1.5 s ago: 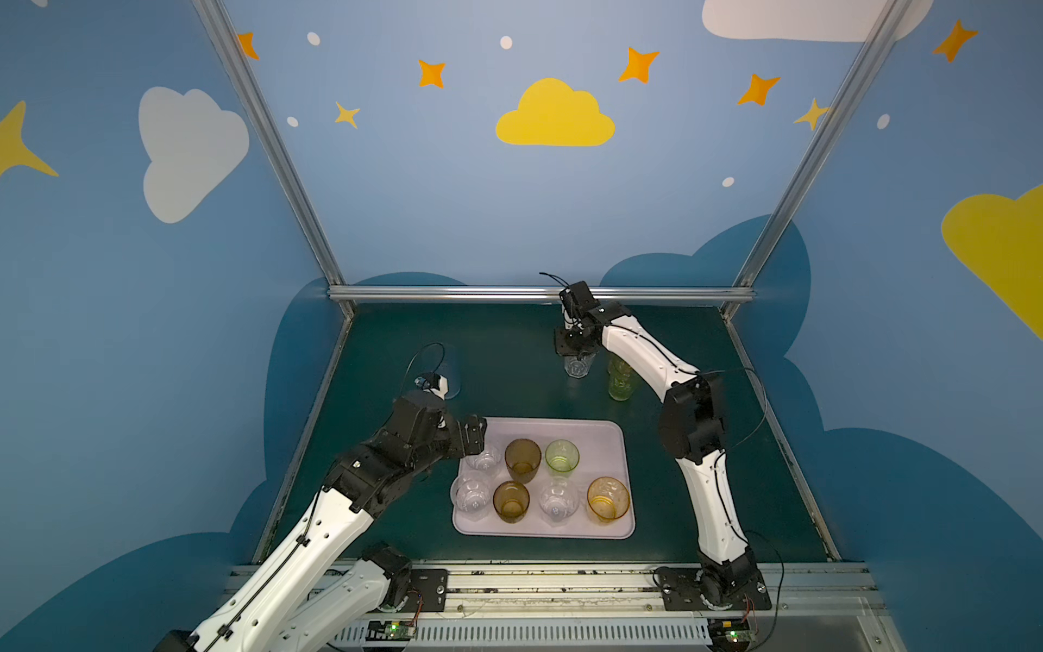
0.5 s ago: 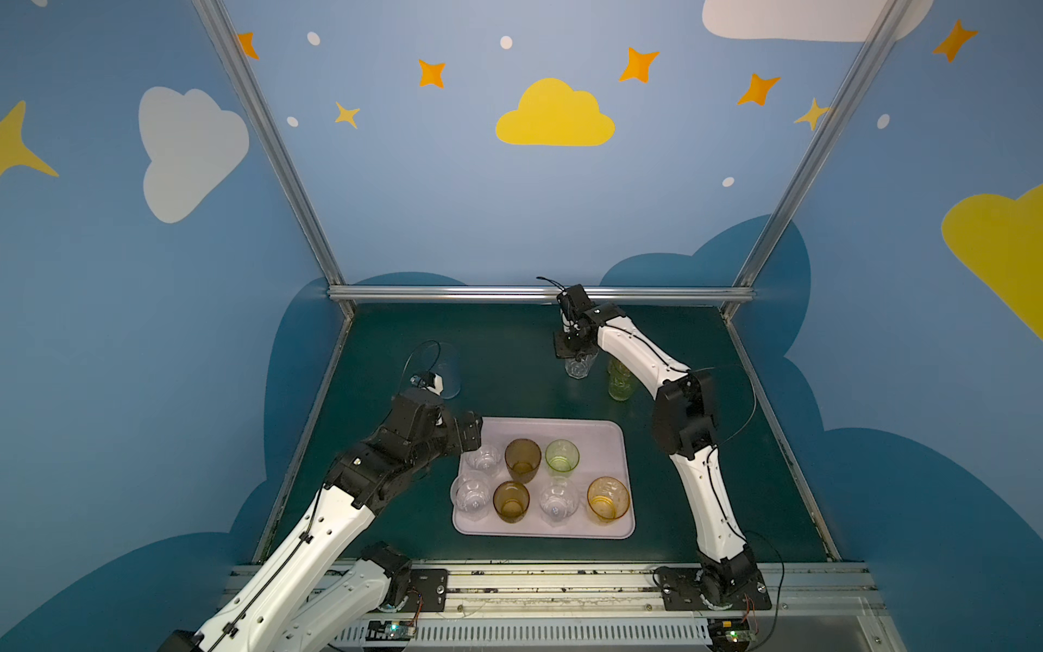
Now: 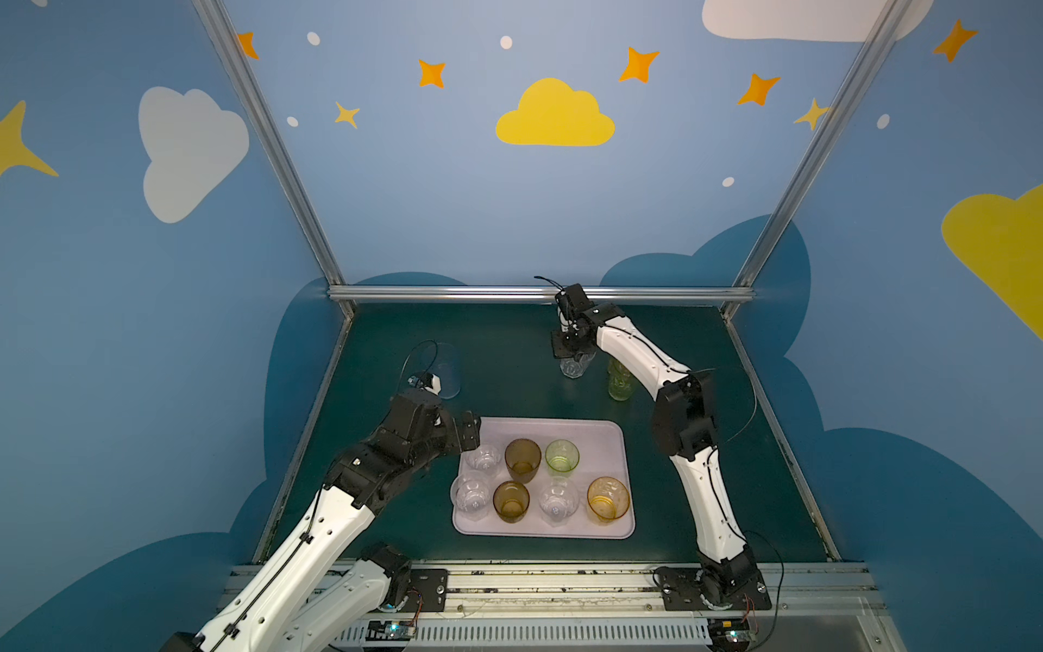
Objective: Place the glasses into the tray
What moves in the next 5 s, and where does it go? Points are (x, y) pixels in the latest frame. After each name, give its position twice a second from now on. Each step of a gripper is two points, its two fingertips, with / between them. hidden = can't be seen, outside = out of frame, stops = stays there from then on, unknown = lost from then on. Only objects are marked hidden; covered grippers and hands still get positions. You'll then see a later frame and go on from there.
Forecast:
small clear glass: (577, 360) (573, 359) (569, 357) (590, 374) (616, 391) (632, 407) (645, 424) (637, 432) (622, 442) (613, 449) (609, 451)
left gripper: (479, 417)/(477, 438) (481, 419)/(478, 441) (482, 421)/(479, 443) (488, 425)/(483, 448) (506, 432)/(500, 452) (525, 433)/(518, 453) (543, 432)/(536, 453) stops
right gripper: (556, 355)/(567, 359) (554, 355)/(565, 358) (552, 354)/(564, 357) (580, 376)/(592, 380) (608, 398)/(619, 403) (620, 414)/(631, 419) (629, 429)/(639, 434) (619, 434)/(628, 438) (604, 441)/(614, 444) (595, 446)/(605, 449) (590, 449)/(602, 453)

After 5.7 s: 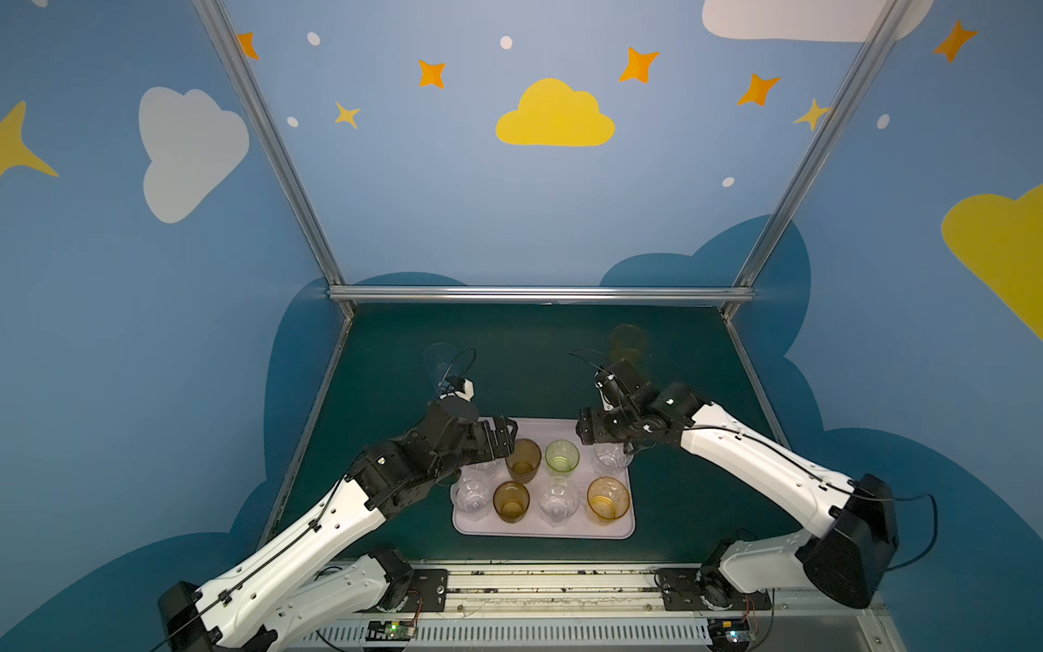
tall blue glass: (443, 370) (443, 370) (443, 370) (443, 370) (443, 370) (443, 370) (446, 366) (448, 365) (456, 365) (470, 367) (489, 381)
left gripper: (517, 424)/(513, 443) (481, 383)/(486, 407) (440, 356)/(452, 381) (422, 349)/(435, 372) (423, 346)/(433, 363) (427, 344)/(434, 355) (431, 345)/(436, 353) (432, 345)/(436, 353) (439, 348)/(441, 357) (450, 353)/(451, 363) (471, 367)/(469, 378)
right gripper: (577, 429)/(588, 443) (595, 426)/(608, 449) (603, 430)/(617, 456) (611, 438)/(625, 462) (615, 444)/(628, 467) (617, 445)/(629, 467) (619, 444)/(630, 465) (620, 444)/(632, 465) (625, 445)/(638, 467) (631, 447)/(646, 471) (634, 450)/(652, 474)

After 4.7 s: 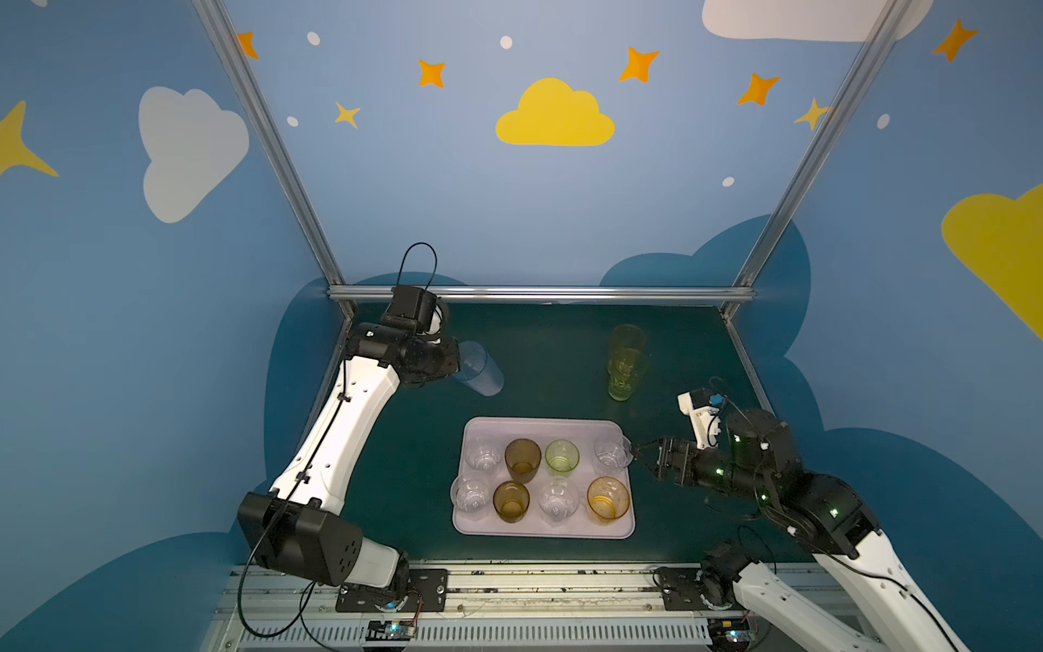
tall blue glass: (477, 368) (488, 391) (486, 407) (484, 410) stops
left gripper: (456, 355)/(456, 367) (473, 376)/(471, 387) (476, 391)/(473, 402) (477, 394)/(473, 403) (479, 397)/(473, 405) (480, 398)/(475, 408) (484, 388)/(480, 408) (482, 377)/(479, 406) (466, 393)/(464, 425) (468, 404)/(464, 434) (477, 408)/(470, 436)
right gripper: (634, 448)/(650, 473) (636, 450)/(653, 474) (638, 451)/(654, 475) (636, 452)/(654, 476) (637, 452)/(655, 477) (635, 453)/(653, 476) (639, 451)/(654, 477) (633, 443)/(649, 467) (631, 407)/(645, 429) (639, 368)/(652, 383) (637, 365)/(647, 378)

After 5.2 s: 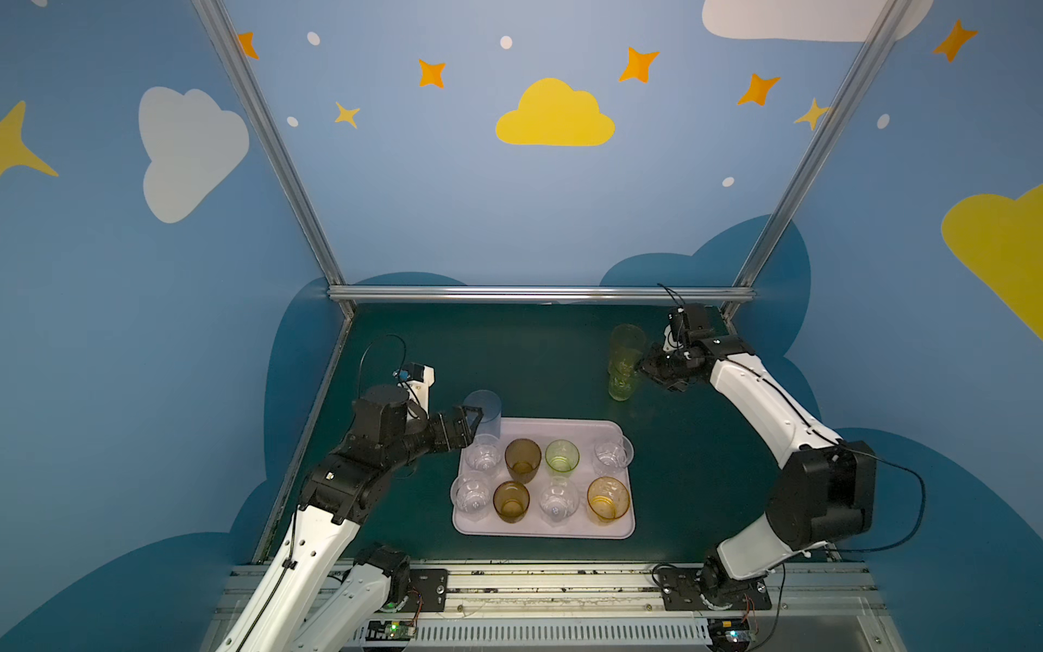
tall green glass: (623, 373) (623, 373) (623, 373) (616, 373) (610, 373) (605, 373) (592, 376) (572, 384) (559, 400) (554, 413) (550, 417)
right gripper: (636, 363)/(645, 377) (637, 363)/(644, 373) (637, 365)/(642, 373) (632, 366)/(637, 375) (627, 367)/(632, 377) (623, 368)/(628, 378) (614, 370)/(619, 380) (595, 375)/(599, 385) (574, 386)/(579, 395) (564, 396)/(571, 405) (559, 400)/(569, 408)

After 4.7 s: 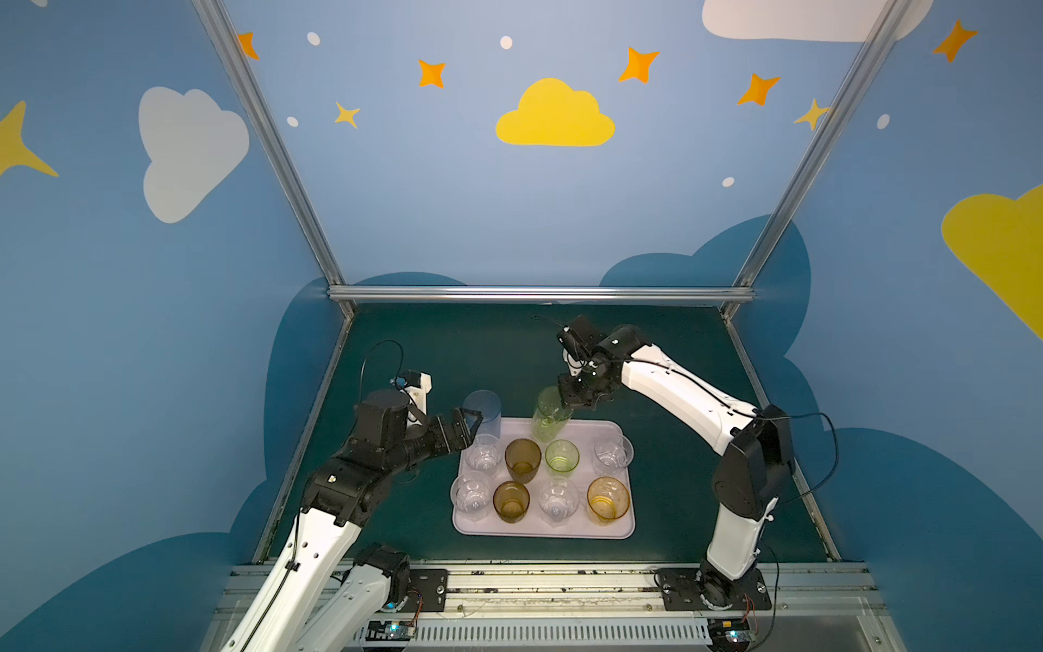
tall amber glass: (624, 350) (624, 350) hidden (624, 350) (624, 350) (624, 350) (624, 350) (623, 350) (619, 349) (624, 355) (613, 369)
right gripper: (562, 398)/(569, 406) (557, 401)/(569, 409) (552, 388)/(566, 399) (595, 378)/(608, 391) (645, 354)/(657, 368) (644, 337)/(655, 350) (641, 336)/(651, 347) (639, 339)/(645, 347) (639, 340)/(643, 349) (645, 347)/(650, 355) (635, 360)/(639, 369)

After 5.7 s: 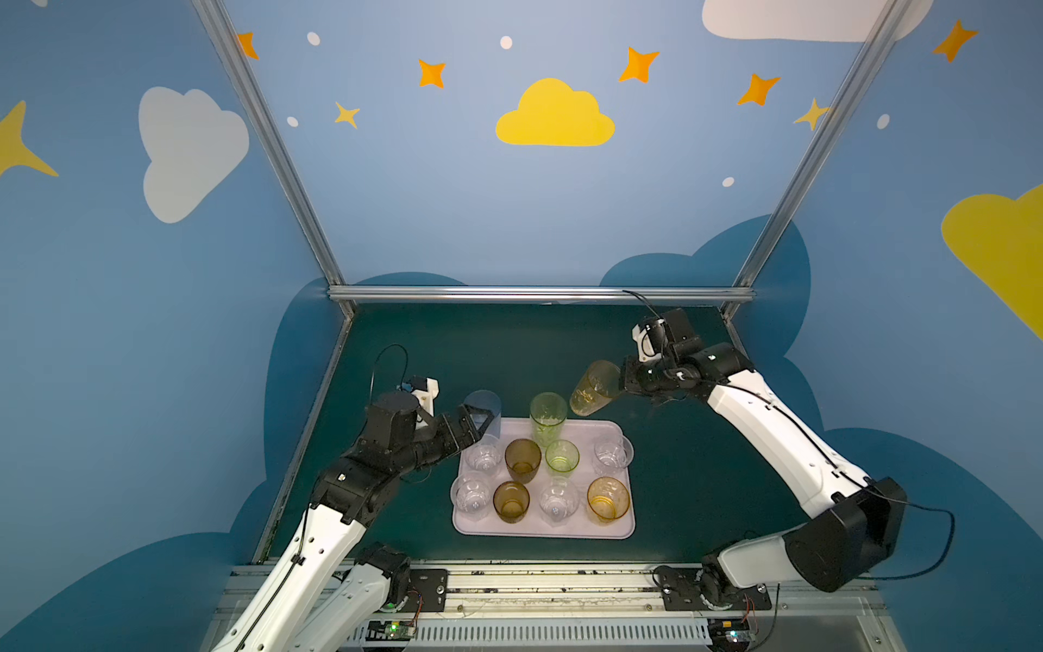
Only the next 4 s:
tall amber glass: (596, 388) (591, 404) (592, 413) (592, 419) stops
left gripper: (492, 412)/(481, 437) (492, 412)/(481, 437) (492, 411)/(481, 437) (492, 412)/(481, 437) (489, 412)/(479, 438) (461, 402)/(464, 426) (433, 393)/(444, 414) (423, 392)/(433, 412) (424, 394)/(432, 414)
right gripper: (621, 378)/(624, 388) (609, 393)/(613, 402) (606, 402)/(611, 411) (604, 407)/(610, 415) (601, 407)/(610, 417) (622, 389)/(624, 409) (651, 381)/(647, 406) (671, 393)/(666, 415) (690, 400)/(682, 420)

